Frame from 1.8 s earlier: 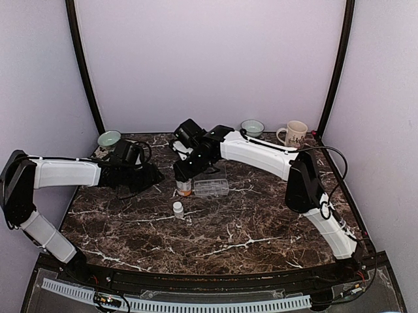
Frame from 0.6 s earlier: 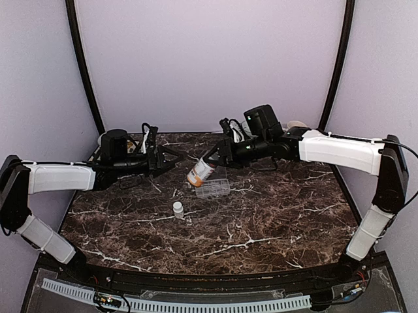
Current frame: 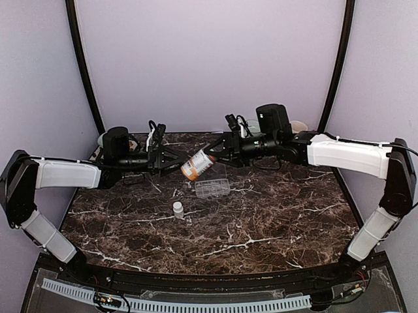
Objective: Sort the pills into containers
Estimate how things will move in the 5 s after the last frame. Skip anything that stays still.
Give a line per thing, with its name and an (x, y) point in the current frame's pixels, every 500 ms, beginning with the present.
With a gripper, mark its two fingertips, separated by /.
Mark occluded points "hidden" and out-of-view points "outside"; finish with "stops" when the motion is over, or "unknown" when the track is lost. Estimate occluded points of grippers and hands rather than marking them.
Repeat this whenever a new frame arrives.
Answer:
orange and white pill bottle: (197, 165) (199, 158) (199, 156) (199, 157) (201, 154) (203, 151) (203, 151) (204, 151) (204, 148) (205, 151) (206, 154)
grey bottle cap: (211, 154) (213, 148) (214, 148) (215, 149) (217, 146) (220, 143) (221, 145) (223, 149) (224, 145) (225, 150) (225, 153)
robot's left gripper: (184, 164)/(186, 158) (190, 165)/(189, 159) (194, 166)/(193, 159) (194, 162)/(193, 156) (198, 160)/(196, 155) (200, 155)/(196, 149) (202, 152)/(196, 145) (203, 153)/(198, 145) (203, 151)/(198, 143) (203, 152)/(199, 146) (203, 154)/(200, 149)
robot's right gripper: (206, 151)/(213, 157) (207, 144)/(212, 152) (208, 141)/(212, 149) (209, 145)/(212, 154) (212, 145)/(215, 153) (218, 145)/(219, 148) (220, 150)/(223, 146) (221, 158)/(225, 150) (223, 162)/(230, 152) (229, 163)/(236, 157) (236, 150)/(241, 152)

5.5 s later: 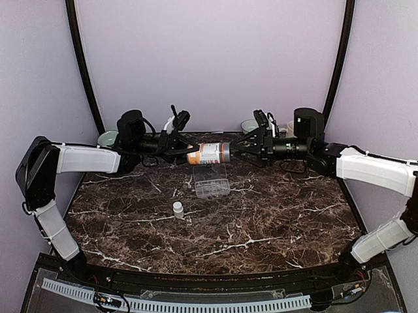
orange and white pill bottle: (206, 154) (207, 155) (208, 152) (209, 150) stops
grey bottle cap: (225, 153) (226, 154) (227, 151) (227, 149) stops
robot's right gripper: (232, 144)/(236, 154) (230, 145)/(234, 156) (226, 146)/(230, 157) (225, 145)/(227, 153) (226, 147)/(229, 149) (229, 147)/(232, 144) (232, 153)/(236, 146) (233, 156)/(240, 146) (239, 155)/(245, 150) (238, 137)/(240, 145) (236, 127)/(237, 141)

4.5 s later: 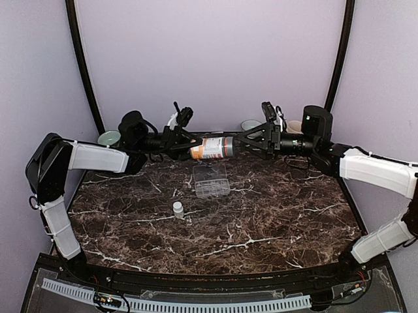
robot's right gripper: (239, 137)/(241, 144) (236, 128)/(237, 141) (233, 134)/(236, 149) (228, 139)/(230, 150) (228, 144)/(232, 147) (233, 152)/(237, 146) (234, 153)/(239, 145) (234, 154)/(241, 147) (239, 139)/(241, 144) (234, 135)/(234, 149) (232, 134)/(233, 149)

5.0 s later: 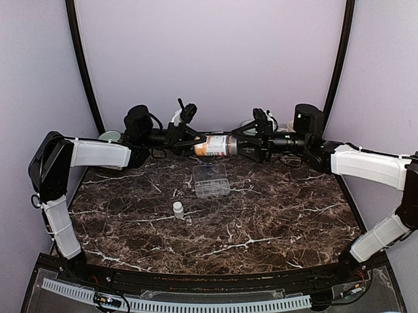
orange and white pill bottle: (214, 145) (214, 143) (215, 144) (218, 146) (216, 145) (212, 150) (206, 158) (199, 164) (193, 167) (190, 169) (189, 168)
grey bottle cap: (233, 145) (234, 143) (234, 144) (239, 145) (246, 145) (246, 160) (244, 167) (237, 168) (234, 172) (233, 174) (231, 174)
robot's left gripper: (210, 145)/(207, 139) (211, 144)/(208, 138) (211, 144)/(208, 138) (214, 146)/(210, 140) (212, 145)/(208, 138) (208, 150)/(204, 144) (202, 155)/(198, 149) (194, 165)/(190, 159) (188, 167)/(184, 162) (185, 169)/(182, 163) (184, 169)/(180, 163)
robot's right gripper: (232, 134)/(233, 148) (231, 139)/(233, 149) (232, 145)/(236, 144) (237, 151)/(241, 144) (243, 150)/(250, 143) (243, 162)/(251, 159) (241, 169)/(248, 169) (232, 168)/(240, 170) (230, 175)/(238, 177) (229, 176)/(236, 179) (227, 175)/(234, 178)

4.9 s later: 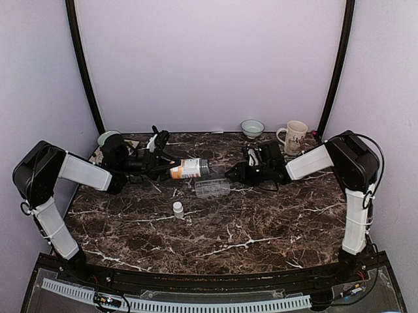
orange and white pill bottle: (189, 168) (187, 168) (183, 169) (179, 173) (174, 176) (173, 177) stops
grey bottle cap: (231, 173) (231, 176) (228, 180) (223, 184) (217, 186) (215, 191) (219, 194) (222, 193) stops
robot's left gripper: (184, 169)/(180, 163) (183, 168)/(179, 162) (179, 169)/(176, 163) (173, 173)/(170, 168) (168, 177)/(166, 171) (167, 179)/(164, 173) (166, 179)/(164, 173) (164, 183)/(162, 177) (164, 182)/(163, 176) stops
robot's right gripper: (227, 175)/(234, 178) (227, 178)/(234, 181) (226, 181)/(232, 184) (218, 186)/(225, 189) (212, 188)/(219, 192) (209, 192)/(216, 195) (214, 198)/(221, 200) (218, 193)/(225, 194) stops

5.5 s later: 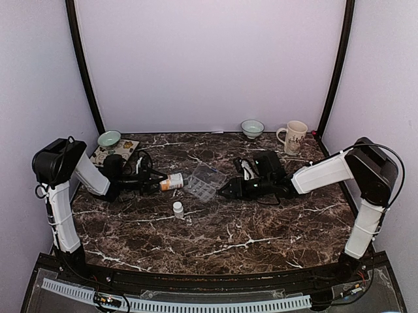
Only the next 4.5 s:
orange and white pill bottle: (173, 182) (175, 183) (176, 185) (176, 184) (178, 184) (178, 183) (178, 182) (179, 180) (180, 178) (180, 175)
grey bottle cap: (223, 190) (223, 190) (223, 190) (223, 190) (223, 190) (223, 190) (223, 190) (223, 189) (222, 186) (220, 175)
robot's left gripper: (167, 184)/(167, 178) (169, 185)/(170, 179) (170, 186)/(172, 180) (170, 185)/(172, 180) (171, 184)/(174, 179) (171, 183)/(174, 178) (171, 183)/(174, 178) (172, 181)/(174, 175) (173, 180)/(174, 174) (174, 175)/(173, 168)
robot's right gripper: (220, 193)/(227, 194) (220, 192)/(228, 194) (220, 192)/(228, 194) (220, 192)/(228, 194) (220, 192)/(228, 194) (220, 192)/(227, 193) (219, 191)/(227, 193) (219, 191)/(227, 193) (219, 188)/(226, 189) (215, 173)/(222, 173)

